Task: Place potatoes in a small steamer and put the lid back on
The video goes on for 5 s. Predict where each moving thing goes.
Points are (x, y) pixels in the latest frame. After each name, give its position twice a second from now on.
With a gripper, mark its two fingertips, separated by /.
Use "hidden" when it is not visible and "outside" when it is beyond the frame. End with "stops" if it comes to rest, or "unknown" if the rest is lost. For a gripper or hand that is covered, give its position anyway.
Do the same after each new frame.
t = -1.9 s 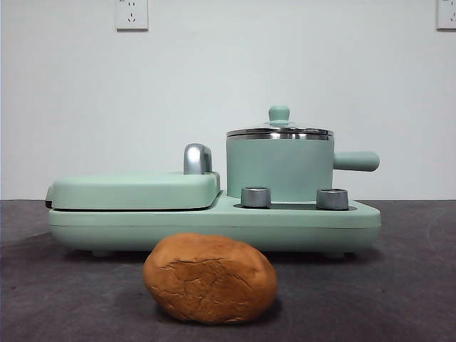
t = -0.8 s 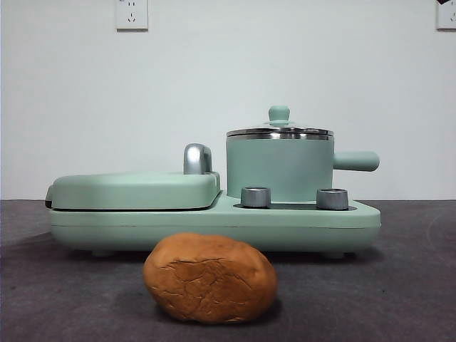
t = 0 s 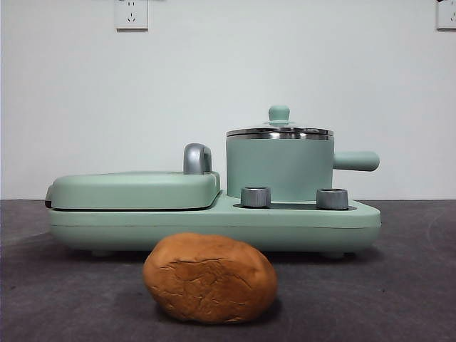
glass lid with green knob: (280, 126) (280, 126) (280, 126) (280, 126) (280, 126) (280, 126) (276, 113) (248, 60) (201, 11) (127, 3) (49, 1)
left gripper: outside (258, 57)/(235, 65) (293, 82)/(269, 87) (300, 108)/(277, 110) (297, 119)/(280, 120) (296, 118)/(283, 119) (292, 101)/(279, 103) (263, 42)/(250, 45) outside outside outside

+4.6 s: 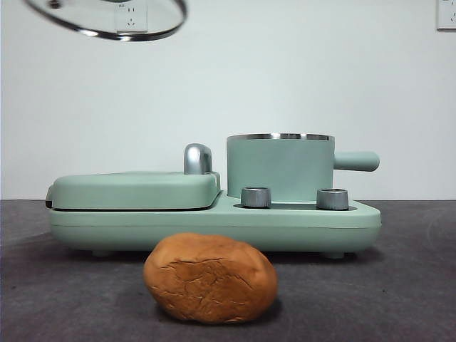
glass lid with green knob: (105, 4) (34, 0) (20, 0) (18, 0) (18, 0) (18, 0) (18, 0) (18, 0) (18, 0) (18, 0) (28, 0)
brown potato: (210, 278) (210, 278) (210, 278) (210, 278) (207, 149) (251, 46) (274, 56) (279, 125) hidden hidden hidden
right gripper: outside (292, 87)/(303, 96) (200, 214)/(221, 202) (197, 295)/(219, 274) (194, 146)/(217, 146) (239, 41)/(263, 41) (261, 52)/(287, 48) (264, 123)/(288, 117) (258, 143)/(286, 138) outside outside

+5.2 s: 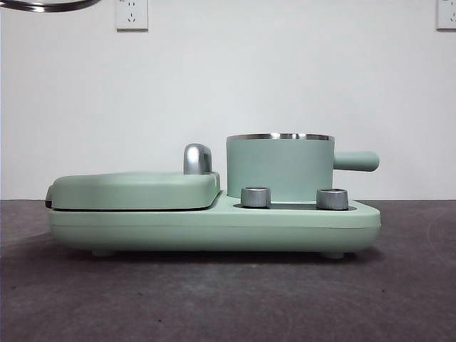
glass lid with green knob: (34, 0) (95, 6) (173, 49) (240, 72) (268, 105) (273, 111) (280, 121) (280, 126) stops
left gripper: outside outside (194, 26)/(178, 30) (256, 56)/(242, 59) (282, 90)/(269, 93) (287, 97)/(274, 100) (295, 109)/(283, 111) (294, 117)/(282, 119) (302, 112)/(273, 117) (290, 39)/(256, 60) outside

